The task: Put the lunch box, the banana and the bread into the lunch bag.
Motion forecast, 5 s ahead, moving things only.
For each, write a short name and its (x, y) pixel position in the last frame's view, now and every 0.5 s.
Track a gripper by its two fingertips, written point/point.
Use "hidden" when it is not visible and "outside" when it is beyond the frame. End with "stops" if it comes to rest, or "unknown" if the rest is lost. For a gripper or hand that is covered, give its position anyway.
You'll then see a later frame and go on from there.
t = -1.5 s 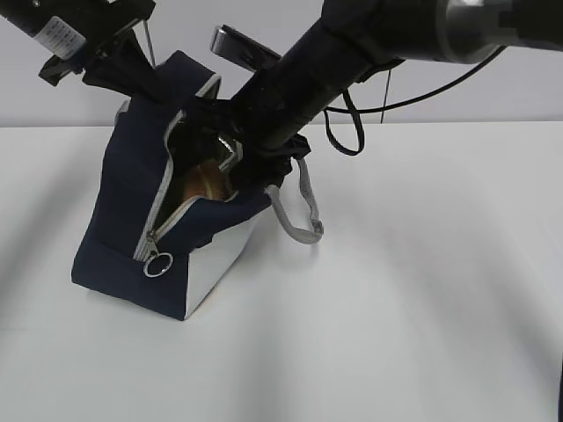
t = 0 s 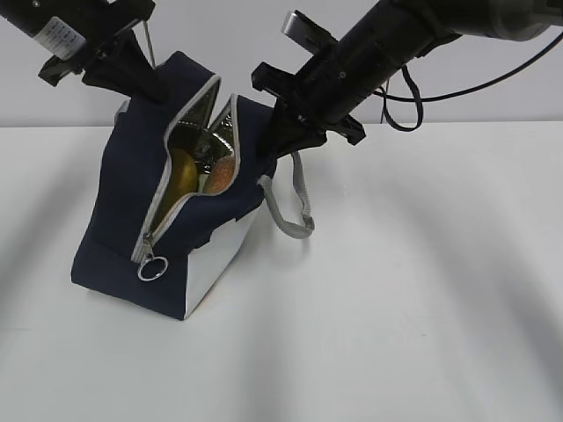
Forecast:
navy and white lunch bag: (173, 192) (201, 173) (230, 155) (252, 151) (257, 157) (251, 154) (248, 154) (256, 160) (261, 162) stops
brown bread: (221, 178) (234, 158) (248, 139) (258, 138) hidden (254, 144) (254, 146) (261, 152) stops
yellow banana: (179, 183) (203, 167) (227, 151) (246, 143) (250, 152) (245, 147) (242, 147) hidden hidden hidden hidden
robot's left gripper: (164, 98)/(164, 98) (180, 84)/(180, 84) (194, 62)/(194, 62) (219, 86)/(219, 86) (219, 86)/(219, 86) (215, 77)/(215, 77) (214, 81)/(214, 81) (197, 97)/(212, 86) (157, 67)/(186, 46) (82, 23)/(119, 5) (21, 69)/(61, 52)
robot's right gripper: (260, 152)/(265, 155) (271, 125)/(272, 125) (297, 81)/(298, 81) (301, 82)/(302, 82) (299, 90)/(300, 90) (300, 84)/(301, 84) (303, 87)/(304, 88) (298, 102)/(326, 106) (343, 60)/(379, 60) (367, 5)/(411, 4) (446, 44)/(497, 34)

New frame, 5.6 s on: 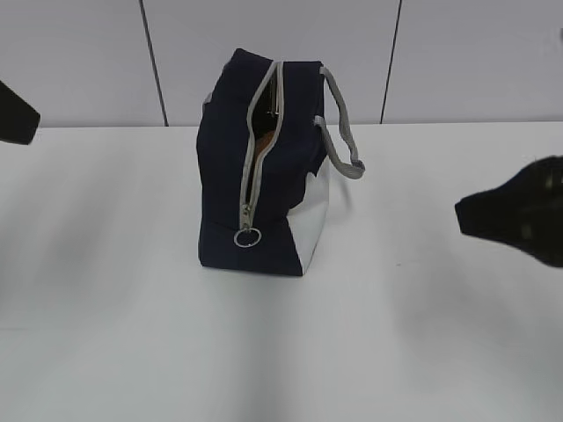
robot's right gripper: (462, 221)/(505, 197) (453, 245)/(496, 222) (470, 207)/(518, 188) (410, 220)/(451, 198) (313, 259)/(340, 233) (266, 273)/(289, 246) (246, 265)/(268, 239) (232, 255)/(251, 229) (233, 263)/(244, 244) (228, 270)/(238, 250) (236, 277)/(247, 258)

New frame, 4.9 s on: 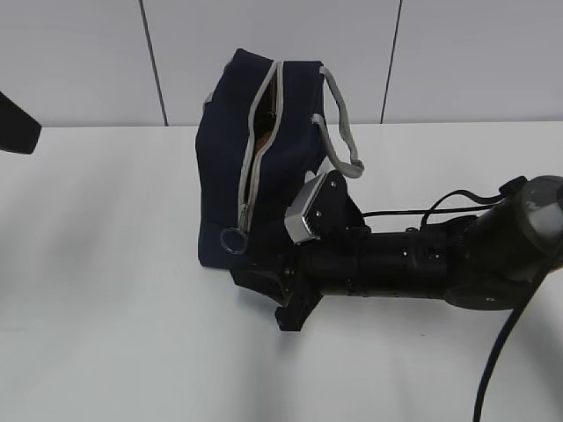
robot's right gripper: (233, 275)/(244, 255) (248, 284)/(259, 266) (240, 259)/(252, 242) (237, 252)/(249, 235) (227, 256)/(243, 232) (225, 256)/(241, 232) (219, 260)/(231, 242) (232, 250)/(242, 236) (238, 244)/(247, 233) (247, 238)/(255, 227) (252, 233)/(252, 233)

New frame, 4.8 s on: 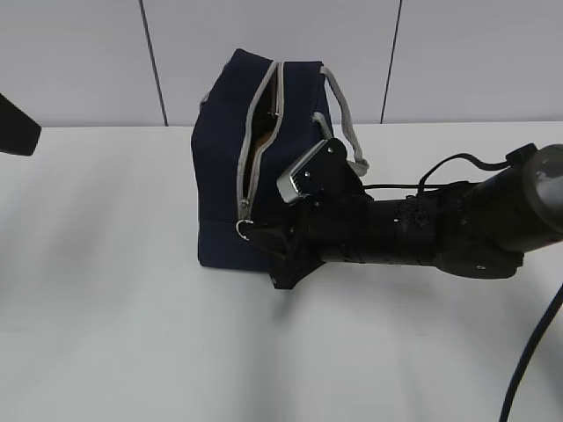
navy and white lunch bag: (259, 163) (261, 163) (262, 163) (263, 163) (264, 163) (262, 163) (256, 165) (252, 185) (250, 186) (249, 183) (251, 177)
robot's left gripper: outside/(29, 141) outside/(29, 141) outside/(29, 141) outside/(29, 141) outside/(29, 141) outside/(30, 141) outside/(30, 140) outside/(30, 141) outside/(31, 140) outside/(35, 121) (33, 123)/(66, 117)
robot's right gripper: (251, 235)/(253, 232) (251, 236)/(251, 236) (248, 228)/(248, 228) (246, 222)/(246, 222) (240, 200)/(240, 200) (241, 177)/(241, 177) (229, 156)/(229, 156) (231, 186)/(231, 186) (230, 151)/(230, 151) (233, 112)/(233, 112) (244, 90)/(244, 90)

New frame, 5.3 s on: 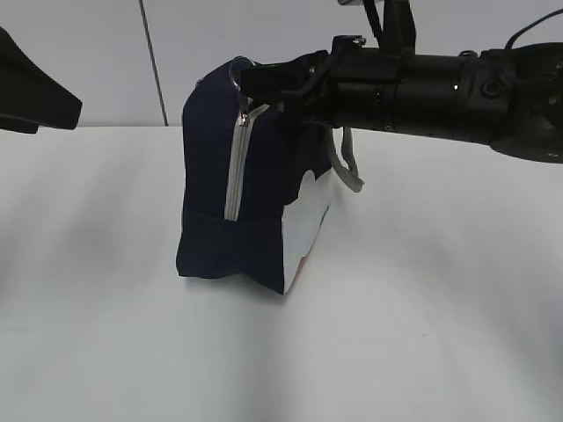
robot's left gripper: (42, 120)/(74, 115) (67, 122)/(96, 117) (82, 119)/(110, 114) (101, 129)/(127, 124) (123, 119)/(146, 117) (146, 120)/(167, 118) (161, 112)/(181, 111) (174, 122)/(192, 121) (185, 119)/(200, 117) (190, 123)/(203, 121) (201, 142)/(213, 139)
robot's right gripper: (246, 81)/(246, 81) (243, 81)/(243, 81) (234, 106)/(234, 106) (248, 96)/(248, 96) (245, 80)/(245, 80) (240, 49)/(240, 49) (240, 60)/(240, 60) (240, 62)/(240, 62) (241, 66)/(241, 66) stops

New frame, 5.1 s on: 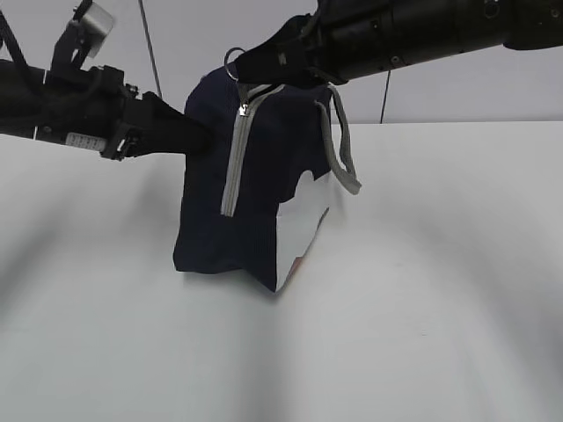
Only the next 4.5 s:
navy and white lunch bag: (252, 174) (255, 175) (256, 177) (256, 178) (256, 183) (255, 187) stops
robot's left gripper: (206, 143)/(216, 141) (216, 146)/(220, 146) (216, 154)/(216, 154) (215, 158)/(215, 158) (213, 166)/(213, 166) (211, 176)/(211, 176) (209, 180)/(209, 180) (207, 183)/(208, 183) stops
robot's right gripper: (241, 67)/(241, 67) (241, 67)/(241, 67) (243, 67)/(243, 67) (248, 53)/(248, 53) (266, 37)/(266, 37) (264, 37)/(264, 37) (291, 33)/(291, 33) (288, 31)/(288, 31) (280, 63)/(280, 63) (283, 82)/(283, 82)

